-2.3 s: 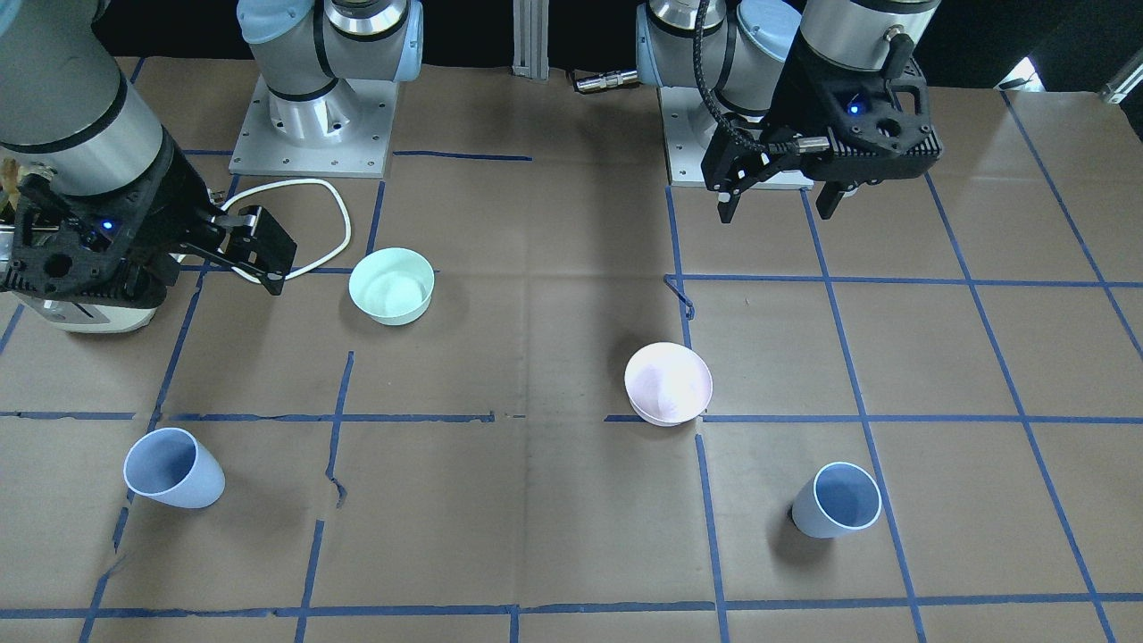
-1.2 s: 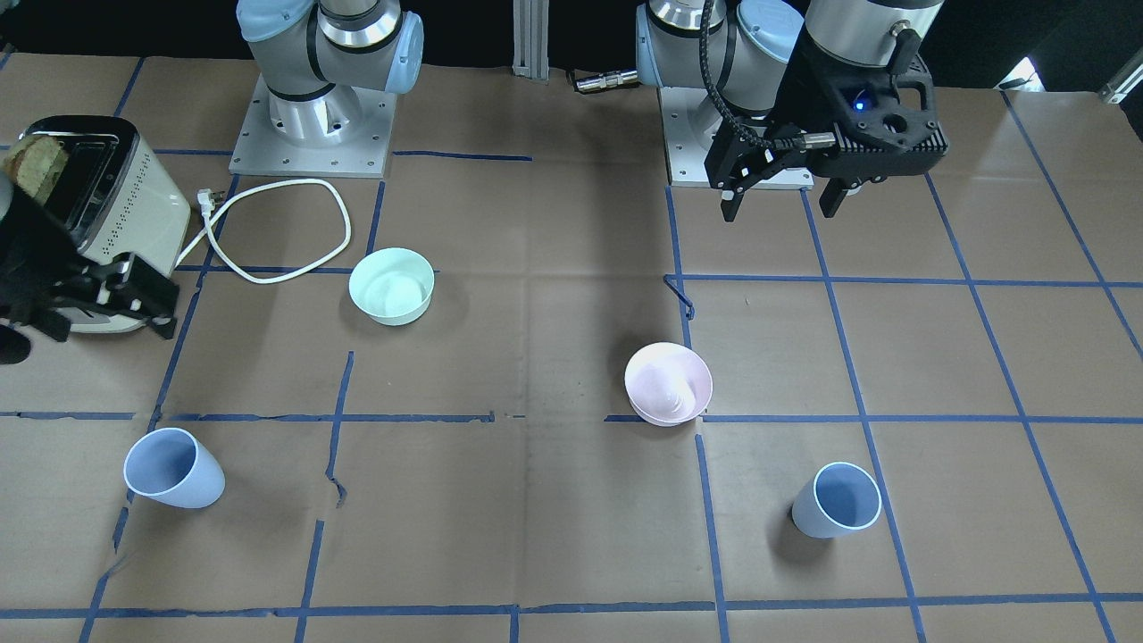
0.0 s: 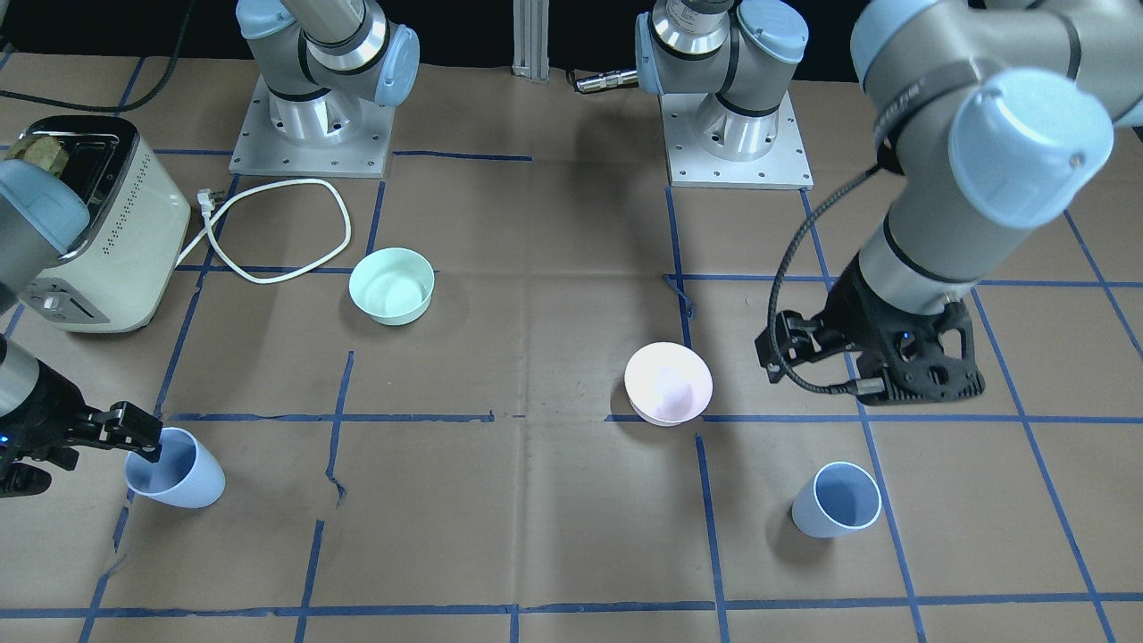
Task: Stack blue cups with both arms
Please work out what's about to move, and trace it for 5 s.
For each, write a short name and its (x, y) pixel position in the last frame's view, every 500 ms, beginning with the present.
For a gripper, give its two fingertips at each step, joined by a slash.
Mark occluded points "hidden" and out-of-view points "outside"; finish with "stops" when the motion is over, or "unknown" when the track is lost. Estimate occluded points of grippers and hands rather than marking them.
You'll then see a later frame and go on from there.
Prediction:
blue cup: (173, 468) (173, 468) (163, 459) (153, 449) (151, 369) (151, 291) (154, 292) (158, 293) (161, 293) (174, 310) (216, 362)
blue cup: (836, 500) (836, 500) (832, 502) (829, 503) hidden hidden hidden hidden (526, 500) stops
robot's left gripper: (855, 372)/(773, 376) (850, 468)/(773, 472) (819, 495)/(750, 498) (797, 500)/(765, 501) (792, 498)/(789, 498) (677, 496)/(674, 496) (544, 498)/(540, 498) (505, 500)/(502, 500) (501, 492)/(482, 494) (541, 440)/(460, 445) (694, 321)/(600, 314)
robot's right gripper: (154, 454)/(76, 460) (155, 461)/(91, 466) (139, 467)/(132, 468) (115, 454)/(112, 454) (69, 333)/(64, 333) (98, 282)/(94, 282) (107, 285)/(102, 285) (109, 287)/(105, 287) (110, 288)/(105, 287) (109, 288)/(105, 288) (127, 335)/(123, 334)

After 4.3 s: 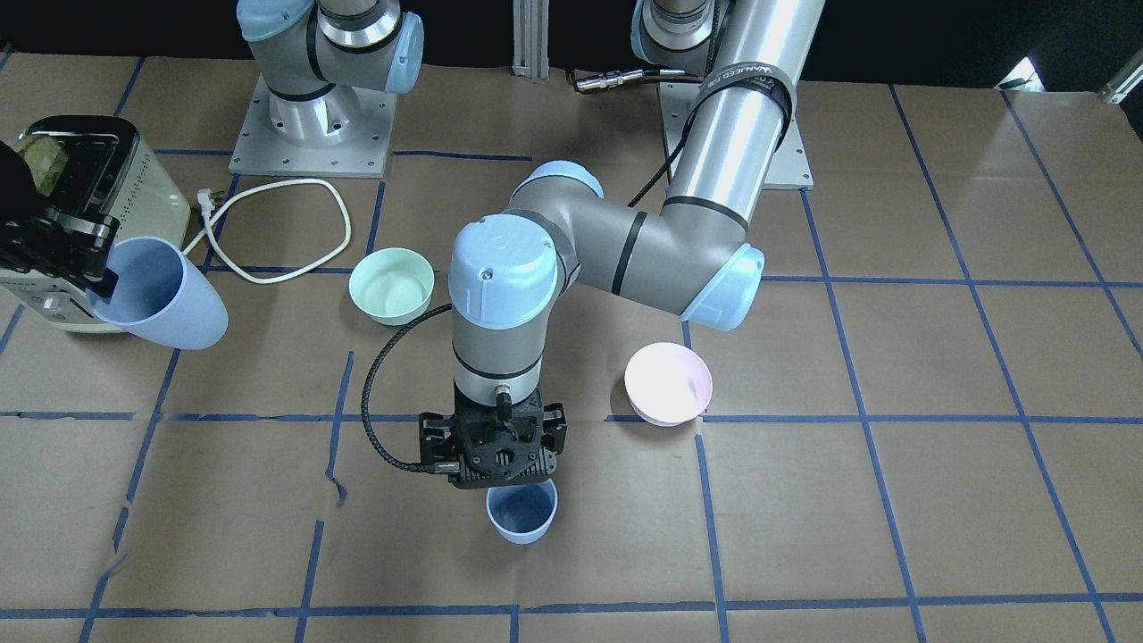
blue cup: (161, 293) (202, 344) (269, 396) (406, 450) (519, 492) stops
robot's left gripper: (523, 467)/(458, 472) (630, 366)/(538, 364) (758, 267)/(665, 257) (766, 243)/(677, 235) (762, 249)/(673, 240) (762, 245)/(672, 237) (762, 253)/(672, 245) (773, 239)/(682, 231) (775, 239)/(684, 233) (775, 251)/(685, 246) (773, 253)/(685, 249)
robot's right gripper: (110, 288)/(106, 287) (108, 310)/(104, 309) (232, 399)/(228, 399) (417, 476)/(413, 476) (483, 477)/(480, 476) (496, 476)/(493, 475) (493, 475)/(488, 474) (504, 489)/(444, 474) (421, 446)/(328, 428) (257, 295)/(155, 287) (278, 262)/(183, 252)

